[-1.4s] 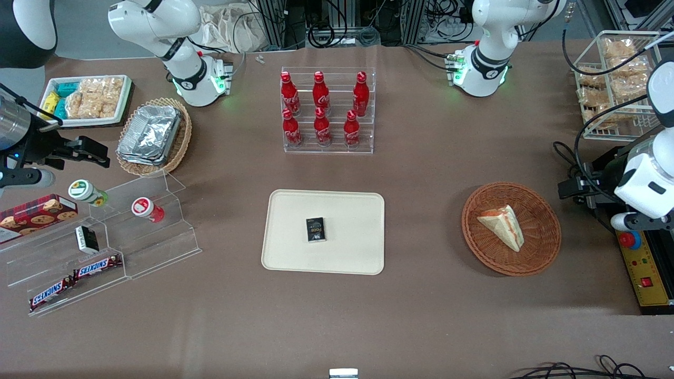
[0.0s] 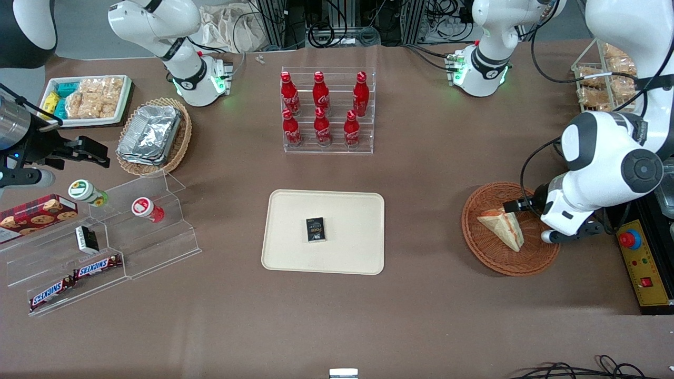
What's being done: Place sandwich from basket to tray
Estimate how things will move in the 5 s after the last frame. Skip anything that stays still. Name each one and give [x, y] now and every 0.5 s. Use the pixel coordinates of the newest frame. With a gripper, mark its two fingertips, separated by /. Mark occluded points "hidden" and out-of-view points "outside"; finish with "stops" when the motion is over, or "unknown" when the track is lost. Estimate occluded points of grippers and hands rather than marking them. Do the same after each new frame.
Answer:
wrapped triangular sandwich: [503, 226] [503, 226] [503, 226] [504, 225] [506, 219] [502, 198] [479, 199] [421, 215] [394, 224] [374, 230] [367, 230]
gripper: [508, 212]/[537, 205] [500, 214]/[528, 206] [496, 230]/[517, 216] [494, 233]/[510, 220] [503, 226]/[507, 223] [502, 196]/[508, 193] [474, 191]/[482, 190] [415, 209]/[421, 209] [376, 216]/[381, 217] [370, 224]/[375, 224] [360, 225]/[374, 225]

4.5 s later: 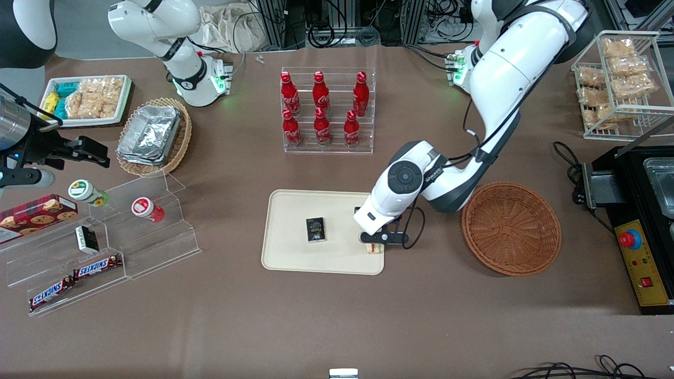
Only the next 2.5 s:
gripper: [369, 224]/[374, 224] [360, 225]/[376, 224] [382, 229]/[414, 224] [466, 212]/[504, 209] [523, 189]/[566, 186] [560, 178]/[605, 178]

